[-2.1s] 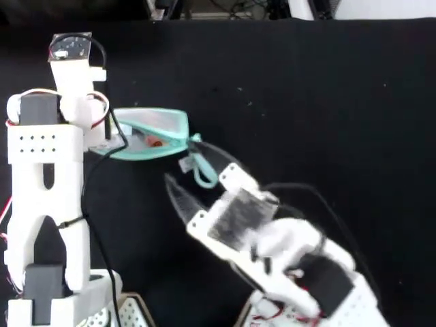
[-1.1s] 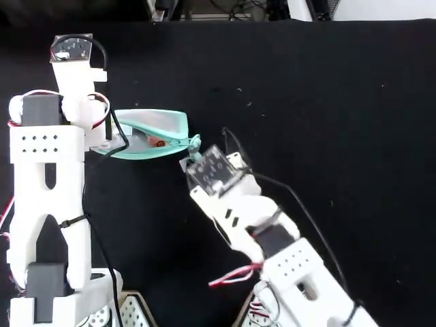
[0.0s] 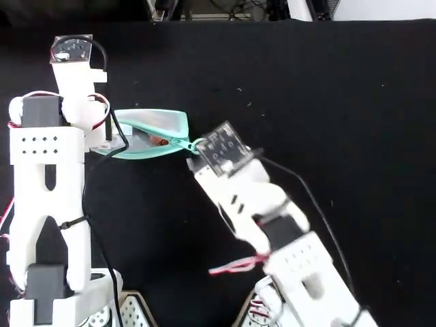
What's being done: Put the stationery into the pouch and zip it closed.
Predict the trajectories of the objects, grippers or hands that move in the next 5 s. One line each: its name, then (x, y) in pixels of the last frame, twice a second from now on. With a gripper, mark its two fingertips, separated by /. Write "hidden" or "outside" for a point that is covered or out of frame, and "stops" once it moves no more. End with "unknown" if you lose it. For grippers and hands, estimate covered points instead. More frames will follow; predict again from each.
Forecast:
translucent teal zipper pouch: (140, 134) (140, 136) (128, 117) (136, 101) (149, 131) (153, 138) (153, 137) (149, 139) (145, 148) stops
left gripper: (106, 134)/(111, 127) (106, 133)/(111, 125) (93, 94)/(99, 85) (87, 82)/(94, 75) (100, 107)/(108, 100) (64, 80)/(92, 68) (77, 133)/(112, 125) (74, 108)/(106, 96) (79, 96)/(110, 84) (77, 132)/(116, 122) (107, 163)/(147, 165)
right gripper: (194, 157)/(202, 151) (193, 170)/(202, 157) (180, 131)/(190, 118) (166, 101)/(176, 86) (173, 115)/(184, 98) (174, 117)/(185, 100) (173, 116)/(184, 98) (163, 123)/(173, 105) (140, 148)/(148, 128) (142, 146)/(150, 125) (149, 138)/(158, 117)

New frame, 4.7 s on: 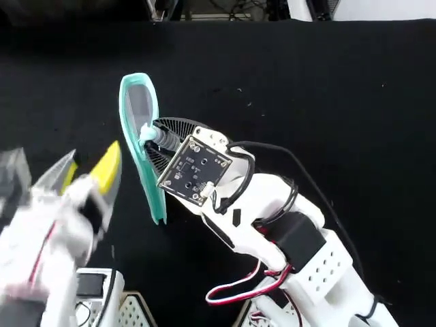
translucent teal zipper pouch: (144, 147) (147, 145) (149, 142) (139, 135) (138, 147) (136, 148) (138, 152) (138, 156) (138, 157) (148, 173) (148, 168)
left gripper: (76, 151)/(118, 141) (127, 171)/(167, 181) (113, 148)/(152, 150) (116, 141)/(136, 142) (118, 143)/(141, 145) (119, 150)/(130, 150) (122, 155)/(131, 157) (122, 157)/(132, 162) (114, 149)/(138, 155) (108, 140)/(136, 144) (134, 157)/(165, 169)
right gripper: (145, 142)/(154, 121) (151, 136)/(161, 115) (151, 136)/(161, 115) (150, 137)/(160, 117) (149, 138)/(159, 118) (151, 137)/(160, 116) (162, 126)/(171, 104) (176, 111)/(186, 92) (183, 112)/(191, 93) (183, 114)/(191, 95) (162, 126)/(167, 102)

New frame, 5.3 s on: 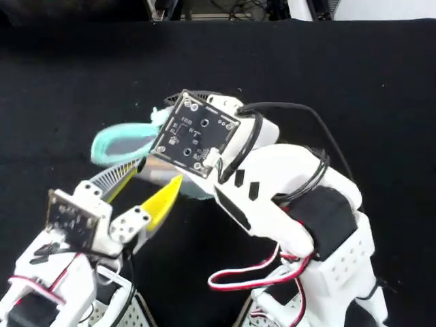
translucent teal zipper pouch: (163, 162) (146, 157) (177, 187) (166, 176) (162, 166) (161, 158) (159, 160) (151, 157) (149, 157) (151, 161) (151, 162)
left gripper: (145, 157)/(182, 175) (131, 153)/(170, 168) (143, 154)/(181, 174) (146, 151)/(181, 173) (146, 147)/(176, 173) (144, 144)/(170, 172) (138, 142)/(163, 165) (131, 144)/(144, 151) (133, 148)/(144, 151) (135, 157)/(144, 160) (135, 159)/(144, 162)
right gripper: (161, 125)/(165, 101) (159, 128)/(164, 104) (161, 131)/(166, 107) (161, 138)/(167, 116) (159, 144)/(166, 123) (157, 149)/(164, 128) (156, 149)/(164, 128) (161, 138)/(169, 119) (177, 122)/(184, 105) (192, 104)/(200, 90) (193, 102)/(200, 89)

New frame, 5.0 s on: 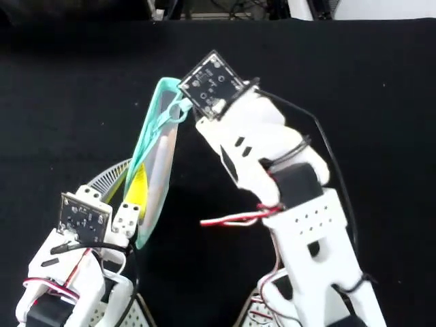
left gripper: (135, 159)/(144, 162) (127, 162)/(137, 163) (127, 161)/(136, 162) (126, 161)/(136, 161) stops
right gripper: (193, 102)/(200, 89) (230, 83)/(240, 74) (201, 104)/(217, 85) (172, 124)/(193, 97) (142, 144)/(170, 109) (154, 127)/(171, 103) (166, 112)/(180, 92) (166, 126)/(190, 97) (151, 138)/(184, 110) (144, 131)/(168, 106) (152, 120)/(169, 98)

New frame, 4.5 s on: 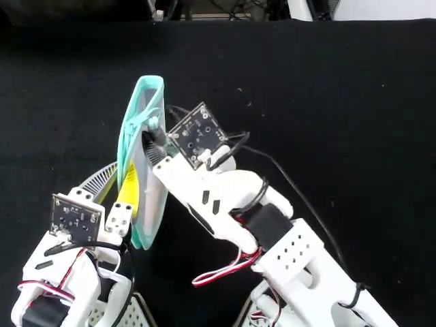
translucent teal zipper pouch: (143, 161) (144, 161) (146, 161) (147, 162) (149, 161) (151, 160) (142, 160) (69, 164) (82, 172) (132, 190) (170, 193)
left gripper: (123, 161)/(132, 159) (125, 160)/(134, 159) (127, 159)/(136, 159) (127, 161)/(137, 162) (128, 160)/(137, 159) (128, 162)/(138, 162) (117, 161)/(127, 160) (57, 151)/(70, 152) (96, 145)/(107, 145) (171, 149)/(184, 153) (174, 138)/(207, 147)
right gripper: (144, 131)/(168, 106) (152, 120)/(169, 98) (161, 108)/(170, 89) (174, 80)/(182, 67) (184, 66)/(192, 56) (200, 77)/(209, 66) (211, 130)/(241, 101) (237, 174)/(244, 169) (234, 198)/(240, 193) (247, 196)/(254, 192) (250, 195)/(257, 191)

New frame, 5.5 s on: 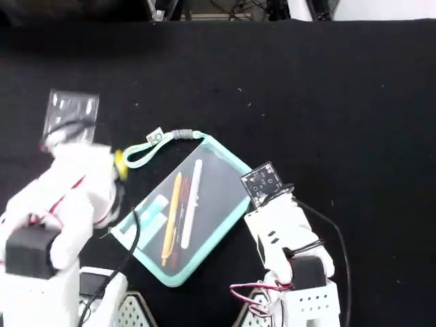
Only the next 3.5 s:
left gripper: (89, 149)/(121, 151) (58, 207)/(70, 206) (74, 208)/(81, 208) (91, 211)/(99, 211) (100, 213)/(108, 213) stops
right gripper: (251, 196)/(258, 191) (256, 195)/(263, 191) (261, 202)/(268, 199) stops

